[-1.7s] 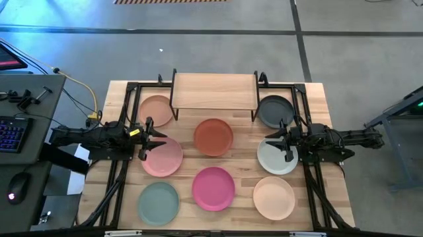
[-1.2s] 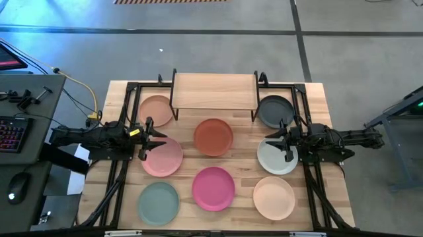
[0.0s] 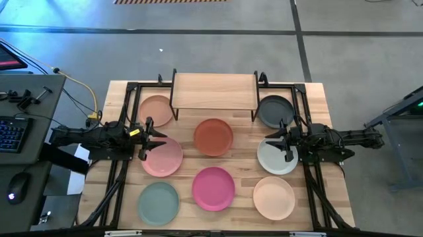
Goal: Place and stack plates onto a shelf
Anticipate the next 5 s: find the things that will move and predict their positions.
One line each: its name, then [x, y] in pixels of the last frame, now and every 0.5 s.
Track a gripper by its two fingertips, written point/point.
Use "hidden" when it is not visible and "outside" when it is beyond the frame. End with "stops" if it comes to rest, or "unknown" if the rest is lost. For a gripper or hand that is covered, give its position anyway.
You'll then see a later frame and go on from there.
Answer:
robot's right gripper: [265, 142]/[265, 138] [265, 142]/[265, 138] [265, 142]/[265, 138] [265, 142]/[265, 138] [265, 142]/[265, 138] [265, 142]/[265, 138] [265, 142]/[265, 138] [265, 142]/[265, 138] [266, 142]/[265, 138] [271, 133]/[270, 130] [275, 128]/[273, 125]

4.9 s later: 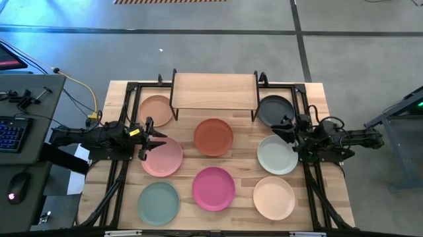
robot's left gripper: [167, 138]/[166, 143] [167, 138]/[166, 143] [167, 138]/[166, 143] [167, 138]/[166, 143] [167, 138]/[166, 143] [167, 138]/[166, 143] [160, 130]/[157, 134] [158, 121]/[156, 124] [173, 139]/[171, 144] [177, 145]/[176, 150] [183, 148]/[181, 154]
robot's right gripper: [273, 129]/[271, 126] [279, 126]/[277, 123] [276, 122]/[276, 118] [258, 129]/[256, 125] [236, 142]/[236, 138] [230, 161]/[231, 158] [230, 181]/[232, 178] [233, 182]/[234, 179] [244, 184]/[245, 181] [238, 180]/[240, 179] [233, 180]/[236, 179]

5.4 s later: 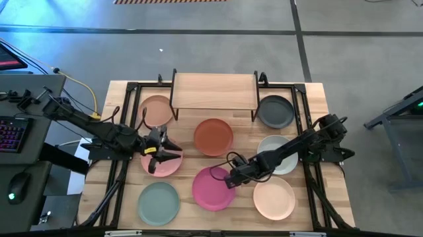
robot's left gripper: [182, 151]/[181, 157] [185, 170]/[184, 176] [188, 181]/[188, 186] [188, 185]/[190, 187] [192, 186]/[194, 188] [195, 171]/[195, 173] [190, 156]/[189, 160] stops

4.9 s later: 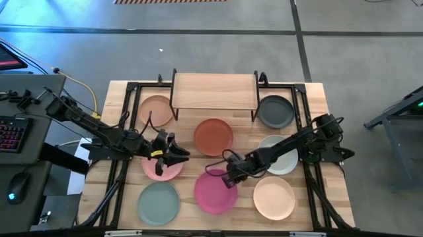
magenta plate: [216, 192] [216, 189] [222, 183] [221, 177] [214, 139] [224, 103] [231, 90] [232, 89] [234, 88] stops
robot's left gripper: [190, 155]/[189, 159] [189, 150]/[188, 155] [184, 135]/[182, 140] [185, 128]/[185, 134] [179, 123]/[179, 129] stops
robot's right gripper: [231, 181]/[231, 180] [230, 175]/[230, 175] [239, 167]/[239, 167] [238, 163]/[238, 163] [234, 127]/[234, 127] [245, 96]/[245, 96] [251, 83]/[251, 83] [251, 84]/[251, 84] [255, 84]/[255, 84] stops

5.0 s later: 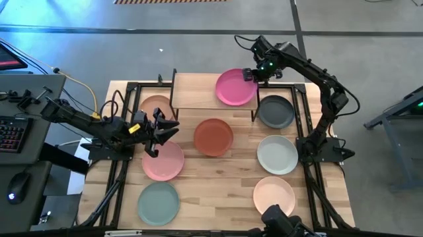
robot's right gripper: [254, 82]/[254, 82] [255, 82]/[256, 82] [252, 80]/[257, 79] [231, 82]/[232, 82] [211, 89]/[211, 89] [209, 89]/[209, 89] [214, 88]/[214, 88] [213, 86]/[213, 86] [209, 82]/[209, 82] [233, 93]/[233, 93] [244, 117]/[244, 117]

